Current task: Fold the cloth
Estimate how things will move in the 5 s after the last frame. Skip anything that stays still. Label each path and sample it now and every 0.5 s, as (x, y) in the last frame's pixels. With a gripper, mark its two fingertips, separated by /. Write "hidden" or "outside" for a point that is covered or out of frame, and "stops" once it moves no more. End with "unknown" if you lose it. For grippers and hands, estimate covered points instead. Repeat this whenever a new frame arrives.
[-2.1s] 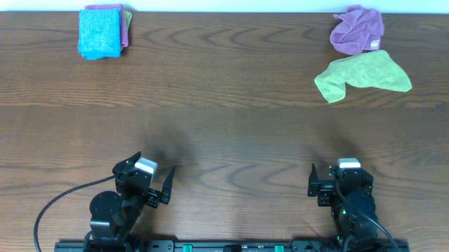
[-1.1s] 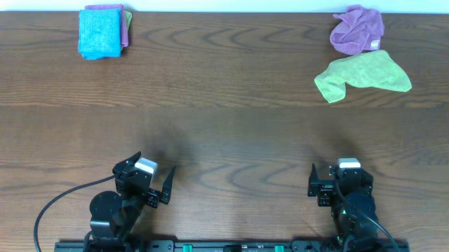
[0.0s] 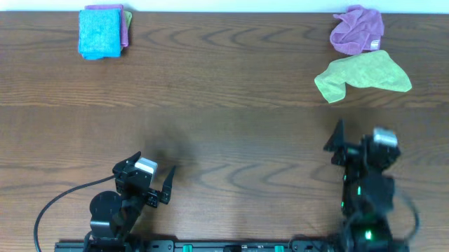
green cloth: (363, 74) (363, 74) (363, 74) (363, 74) (363, 74) (344, 74) (242, 53) (279, 56) (208, 120) (194, 133) (194, 133)
robot's right gripper: (340, 116)/(381, 125) (330, 65)/(364, 69) (322, 87)/(348, 96) (324, 84)/(344, 94) (325, 71)/(343, 79) (325, 63)/(325, 63) (241, 36)/(241, 36) (271, 35)/(271, 35) (211, 102)/(236, 86) (230, 102)/(252, 90) (228, 104)/(246, 92)

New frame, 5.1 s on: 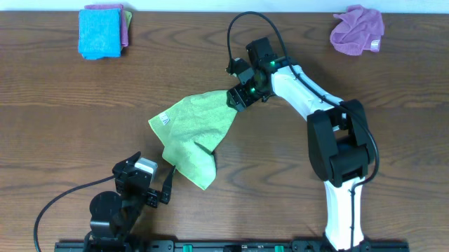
green cloth: (194, 133) (202, 120) (229, 85) (241, 78) (211, 123) (206, 132) stops
robot's left gripper: (141, 153)/(174, 167) (141, 153)/(174, 167) (141, 153)/(174, 167) (141, 153)/(174, 167) (141, 153)/(174, 167) (141, 153)/(174, 167) (141, 153)/(174, 167) (152, 154)/(182, 172) (179, 159)/(201, 190) (167, 149)/(194, 174) (156, 124)/(185, 129)
robot's right gripper: (228, 103)/(245, 93) (232, 94)/(232, 94) (258, 7)/(258, 7) (190, 121)/(193, 116) (220, 117)/(237, 98) (236, 107)/(236, 107) (253, 125)/(266, 111) (250, 176)/(272, 154) (253, 161)/(278, 149) (250, 157)/(275, 145) (248, 135)/(274, 122)

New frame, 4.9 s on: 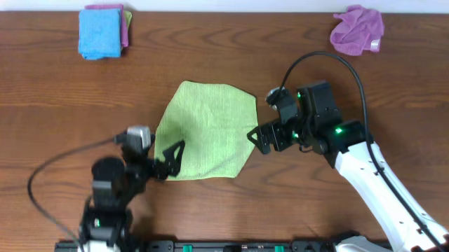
green cloth: (206, 132) (206, 132) (206, 132) (206, 132) (204, 132) (201, 134) (197, 135) stops
robot's left gripper: (155, 134)/(183, 140) (170, 112)/(198, 115) (174, 122)/(200, 119) (180, 112)/(205, 107) (182, 112)/(206, 106) (178, 111)/(203, 104) (178, 111)/(203, 104) (176, 110)/(201, 102) (173, 106)/(198, 97) stops
robot's right gripper: (248, 135)/(274, 122) (260, 124)/(287, 114) (246, 122)/(268, 115) (244, 127)/(265, 120) (240, 124)/(258, 118) (234, 147)/(249, 147) (230, 143)/(241, 143) (230, 151)/(246, 152) (223, 174)/(242, 169) (235, 137)/(235, 137) (240, 122)/(240, 122)

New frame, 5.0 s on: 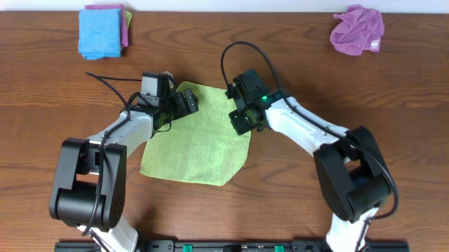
green cloth: (196, 135) (204, 129) (208, 124) (208, 123) (209, 125) (209, 128) (210, 130) (211, 132) (213, 135) (223, 139) (227, 140)
robot's left gripper: (173, 109)/(197, 100) (173, 109)/(197, 99) (173, 98)/(198, 87) (194, 98)/(196, 97) (185, 99)/(185, 99) (179, 90)/(180, 90) (185, 94)/(185, 94) (191, 99)/(192, 99) (199, 106)/(199, 106) (206, 111)/(207, 111) (217, 117)/(218, 117)
robot's right gripper: (240, 122)/(240, 122) (244, 106)/(244, 106) (244, 96)/(244, 96) (245, 97)/(245, 97) (246, 101)/(246, 101) (249, 115)/(249, 115) (249, 113)/(249, 113) (252, 119)/(252, 119) (259, 130)/(259, 130) (281, 117)/(281, 117) (275, 105)/(275, 105)

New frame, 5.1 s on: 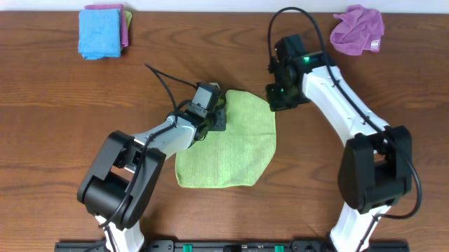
green cloth: (228, 141) (235, 145) (236, 146) (236, 146) (237, 147) (237, 151) (238, 155) (235, 150) (232, 143) (226, 142) (220, 141)
robot's left gripper: (218, 118)/(219, 118) (229, 124)/(229, 125) (229, 124)/(230, 124) (229, 123)/(230, 123) (229, 123)/(229, 123) (229, 123)/(229, 123) (228, 121)/(228, 121) (216, 112)/(216, 112) (210, 109)/(210, 108) (207, 109)/(208, 108) (202, 110)/(202, 109)
robot's right gripper: (278, 104)/(278, 104) (282, 113)/(282, 113) (292, 129)/(292, 129) (273, 151)/(273, 151) (259, 162)/(259, 162) (265, 178)/(265, 178) (267, 185)/(267, 185) (267, 184)/(267, 184) (259, 156)/(259, 156) (258, 154)/(258, 154) (231, 150)/(231, 150)

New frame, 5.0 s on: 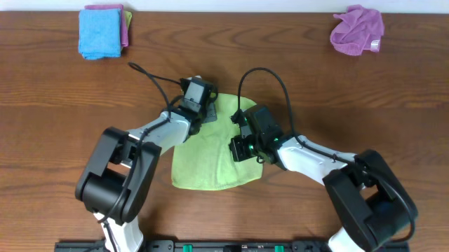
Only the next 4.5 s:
green cloth: (220, 141) (207, 140) (206, 142) (206, 142) (202, 144) (197, 146) (208, 140) (216, 136) (217, 128) (219, 127)
robot's left gripper: (202, 110)/(202, 109) (187, 107)/(188, 107) (187, 107)/(188, 107) (187, 107)/(188, 107) (187, 107)/(188, 107) (187, 107)/(187, 107) (188, 107)/(188, 107) (192, 104)/(193, 104) (199, 95)/(199, 95) (199, 93)/(200, 93)
robot's right gripper: (231, 150)/(231, 150) (224, 151)/(224, 151) (238, 125)/(238, 125) (254, 118)/(254, 118) (237, 135)/(237, 135) (245, 135)/(245, 135) (261, 118)/(261, 118) (260, 110)/(260, 110) (258, 104)/(258, 104) (266, 98)/(266, 98)

